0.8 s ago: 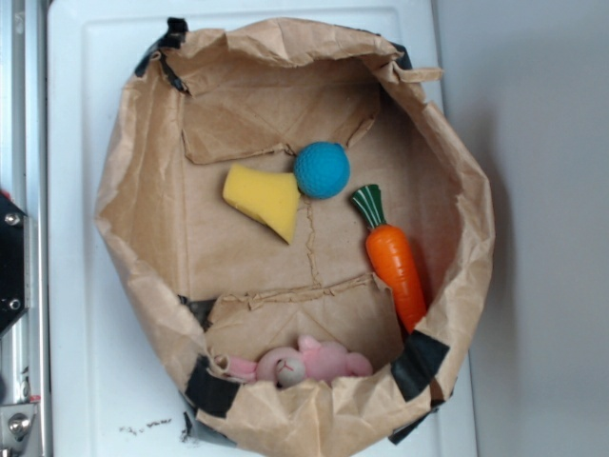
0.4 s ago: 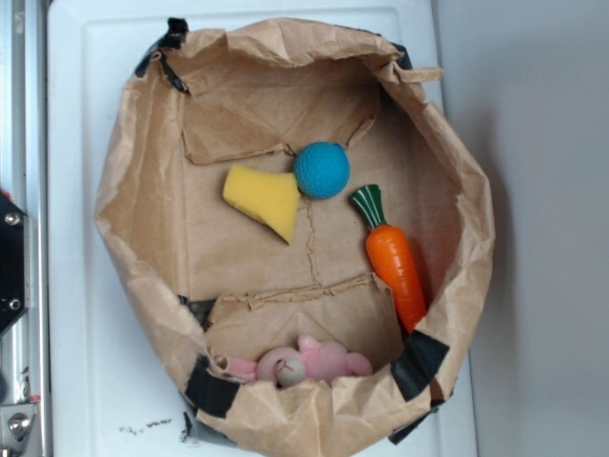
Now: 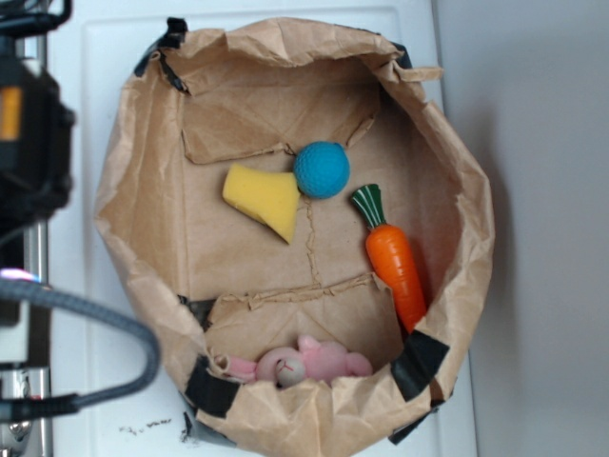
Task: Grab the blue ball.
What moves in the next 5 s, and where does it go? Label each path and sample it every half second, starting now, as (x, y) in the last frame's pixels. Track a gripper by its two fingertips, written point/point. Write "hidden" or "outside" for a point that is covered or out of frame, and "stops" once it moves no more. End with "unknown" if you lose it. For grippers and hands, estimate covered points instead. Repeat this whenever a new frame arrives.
black robot gripper: outside outside (257, 227)/(265, 138) (227, 216)/(236, 132) (225, 211)/(234, 133) (276, 218)/(284, 148) (338, 226)/(346, 160) (352, 219)/(361, 154) (363, 215)/(373, 150) (374, 211)/(385, 148) (351, 201)/(363, 135)

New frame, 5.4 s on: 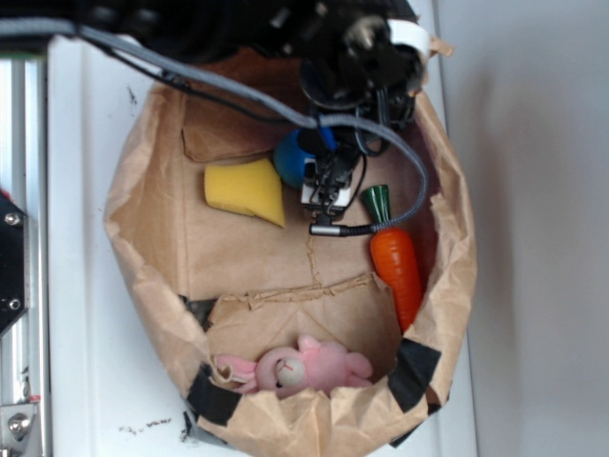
blue ball: (302, 159) (337, 215) (330, 208) (327, 209) (327, 215) (327, 215) (327, 215) hidden hidden hidden hidden
black robot gripper: (325, 192)/(338, 124) (308, 173)/(319, 99) (278, 170)/(288, 96) (277, 188)/(285, 114) (297, 219)/(301, 145) (374, 241)/(375, 174) (361, 253)/(365, 189) (349, 252)/(354, 188) (338, 251)/(342, 187) (329, 248)/(333, 186) (325, 244)/(331, 185)

